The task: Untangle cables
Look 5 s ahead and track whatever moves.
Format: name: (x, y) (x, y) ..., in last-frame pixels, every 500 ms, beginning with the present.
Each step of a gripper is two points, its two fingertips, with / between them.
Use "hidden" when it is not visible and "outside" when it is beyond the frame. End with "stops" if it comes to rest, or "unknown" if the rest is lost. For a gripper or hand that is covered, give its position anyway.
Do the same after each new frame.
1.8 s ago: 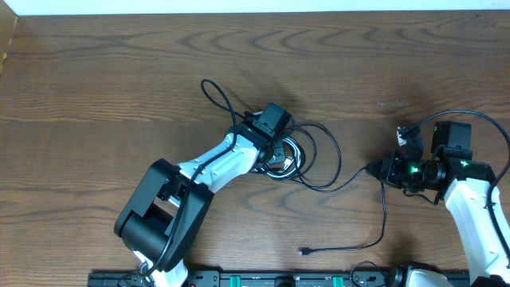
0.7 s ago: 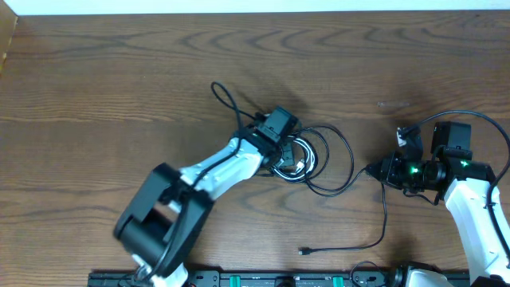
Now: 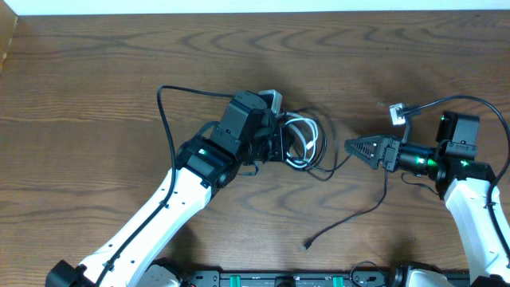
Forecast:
black cable: (328, 166) (338, 185) (337, 197) (335, 196) (333, 192) (336, 179) (329, 159) (315, 145) (321, 153) (328, 161) (328, 161)
white cable: (301, 142) (316, 163) (318, 170) (322, 163) (327, 153) (334, 143) (323, 134) (310, 127) (324, 142) (336, 151) (336, 151)
robot's left gripper: (292, 140)/(294, 140) (308, 159)/(309, 160) (317, 166)/(317, 167) (320, 172)/(321, 172) (321, 171)/(322, 172) (340, 129)/(341, 129) (302, 70)/(302, 69) (234, 53)/(234, 52) (161, 51)/(160, 50) (180, 64)/(180, 63) (215, 126)/(215, 125)
robot's right gripper: (346, 142)/(355, 142) (348, 140)/(351, 131) (329, 146)/(338, 137) (308, 160)/(330, 150) (302, 166)/(327, 159) (313, 158)/(344, 157) (322, 155)/(355, 155) (337, 157)/(373, 160) (374, 157)/(409, 172) (375, 163)/(411, 179) (324, 124)/(357, 118)

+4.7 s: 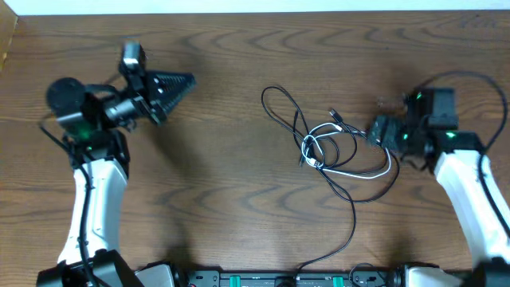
black cable: (328, 161) (328, 161) (328, 161) (323, 159) (317, 155) (309, 152) (301, 151) (285, 153) (256, 160) (268, 165) (275, 168)
white cable: (336, 151) (336, 151) (335, 152) (328, 151) (316, 149) (306, 145) (298, 139) (281, 138) (253, 145) (267, 152) (278, 157)
robot's left gripper: (194, 82)/(193, 81) (226, 145)/(226, 144) (236, 172)/(236, 171) (240, 175)/(247, 170) (271, 142)/(283, 139) (292, 158)/(305, 160) (290, 152)/(291, 152) (262, 154)/(263, 154) (214, 163)/(215, 162) (235, 162)/(237, 161) (249, 162)/(250, 162)
robot's right gripper: (365, 127)/(402, 136) (298, 133)/(329, 119) (289, 138)/(298, 133) (300, 105)/(300, 105) (307, 114)/(307, 114) (303, 118)/(303, 118) (301, 119)/(301, 119) (316, 111)/(316, 111) (363, 97)/(363, 97) (351, 112)/(358, 117) (310, 132)/(327, 139)

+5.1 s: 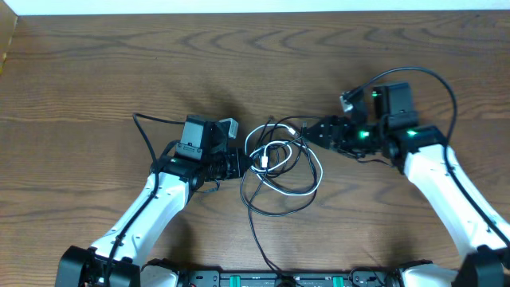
black cable: (276, 168) (279, 166) (283, 164) (286, 162) (294, 160) (307, 163) (314, 163) (316, 163) (317, 166) (309, 170) (289, 162)
white cable: (280, 158) (281, 157) (283, 156) (284, 153) (289, 147) (306, 153) (314, 154) (316, 156) (316, 158) (307, 162) (288, 162)
robot's left gripper: (250, 162)/(251, 162) (256, 165)/(257, 165) (259, 164)/(260, 164) (260, 160)/(261, 160) (217, 164)/(236, 157) (254, 146)/(274, 149) (274, 145)/(295, 152) (282, 135)/(300, 136) (293, 145)/(303, 145) (280, 166)/(281, 165) (223, 173)/(224, 173)
robot's right gripper: (305, 134)/(323, 142) (288, 118)/(300, 124) (288, 124)/(290, 126) (274, 115)/(274, 115) (302, 107)/(302, 107) (307, 112)/(307, 112) (304, 116)/(304, 116) (303, 117)/(303, 117) (303, 117)/(303, 117) (303, 117)/(303, 117) (313, 112)/(313, 112)

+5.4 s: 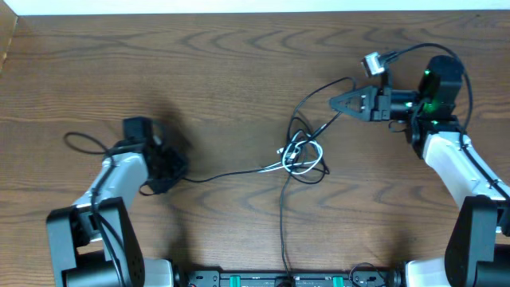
black cable: (292, 158) (306, 158) (314, 158) (316, 158) (316, 158) (319, 157) (333, 151) (338, 150) (334, 148) stops
white cable: (297, 155) (313, 154) (319, 154) (320, 154) (323, 154) (328, 154) (342, 149) (348, 146) (341, 144) stops
robot's left gripper: (183, 175)/(184, 174) (160, 183)/(168, 170) (194, 169)/(212, 160) (252, 167)/(277, 172) (281, 166)/(303, 170) (290, 156)/(312, 160) (306, 157)/(329, 161) (314, 149)/(337, 153) (298, 158)/(318, 158) (295, 153)/(319, 155) (319, 158)/(343, 163)
robot's right gripper: (332, 102)/(332, 102) (348, 99)/(348, 99) (348, 99)/(348, 99) (348, 99)/(348, 99) (348, 100)/(348, 100) (348, 100)/(348, 100) (347, 100)/(347, 100) (336, 103)/(336, 103) stops

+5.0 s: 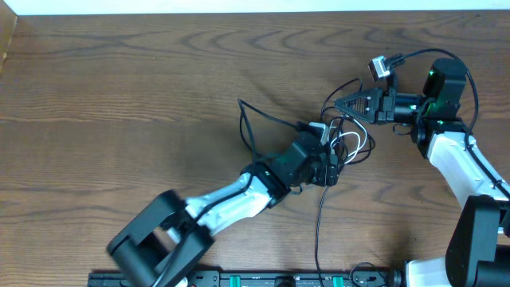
black cable: (333, 148) (312, 143) (282, 145) (275, 149) (268, 154) (269, 158) (272, 161) (275, 165) (285, 162) (297, 158) (306, 155)
white cable: (343, 143) (325, 134) (290, 147) (282, 143) (273, 138) (272, 139) (272, 142) (272, 145) (278, 135) (286, 121) (292, 110)
robot's left gripper: (319, 158)/(343, 163) (306, 157)/(308, 157) (287, 144)/(288, 145) (280, 137)/(282, 138) (279, 113)/(280, 113) (276, 109)/(276, 108) (279, 110)/(280, 109) (282, 110)/(282, 108) (281, 108)/(281, 107) (277, 125)/(284, 108) (268, 141)/(286, 131)
robot's right gripper: (336, 103)/(336, 103) (336, 103)/(336, 103) (337, 126)/(337, 126) (345, 153)/(364, 162) (307, 148)/(319, 146) (298, 141)/(302, 134) (292, 142)/(304, 141) (276, 137)/(286, 128) (269, 136)/(269, 136) (291, 99)/(291, 99) (296, 103)/(296, 103)

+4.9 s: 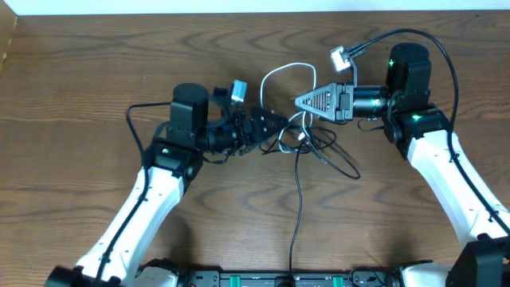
black cable: (306, 155) (304, 156) (290, 161) (263, 163) (259, 161) (241, 159) (233, 158) (220, 162) stops
white cable: (292, 110) (291, 112) (285, 116) (284, 126) (307, 124) (330, 122) (331, 143) (337, 160) (321, 174) (294, 162) (288, 157)
robot's left gripper: (272, 134)/(288, 125) (259, 153)/(279, 143) (246, 155)/(265, 148) (213, 169)/(227, 165) (203, 176)/(221, 170) (186, 179)/(203, 170) (179, 179)/(195, 169) (157, 184)/(172, 171) (160, 187)/(175, 174) stops
robot's right gripper: (296, 102)/(296, 102) (296, 104)/(296, 104) (296, 104)/(296, 104) (302, 102)/(302, 102) (371, 79)/(371, 79) (426, 76)/(426, 76) (458, 107)/(458, 107) (489, 145)/(489, 145) (432, 124)/(446, 142) (375, 145)/(413, 160) (342, 125)/(381, 131)

